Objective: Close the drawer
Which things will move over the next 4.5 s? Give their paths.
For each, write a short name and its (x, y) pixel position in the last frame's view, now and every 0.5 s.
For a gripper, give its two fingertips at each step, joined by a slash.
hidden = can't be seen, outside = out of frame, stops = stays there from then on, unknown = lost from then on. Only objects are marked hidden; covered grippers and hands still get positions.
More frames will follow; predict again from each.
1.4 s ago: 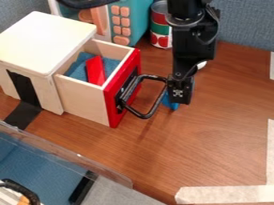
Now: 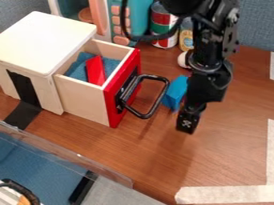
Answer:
red-fronted wooden drawer: (98, 83) (97, 83) (96, 82) (87, 80) (79, 77) (67, 74) (61, 73) (54, 71) stops
black robot gripper: (184, 133)/(186, 129) (171, 137)/(173, 133) (158, 141)/(160, 137) (144, 138)/(146, 134) (137, 134)/(139, 131) (123, 135)/(125, 131) (117, 133)/(119, 129) (112, 131)/(113, 127) (133, 136)/(135, 132) (143, 137)/(144, 133)

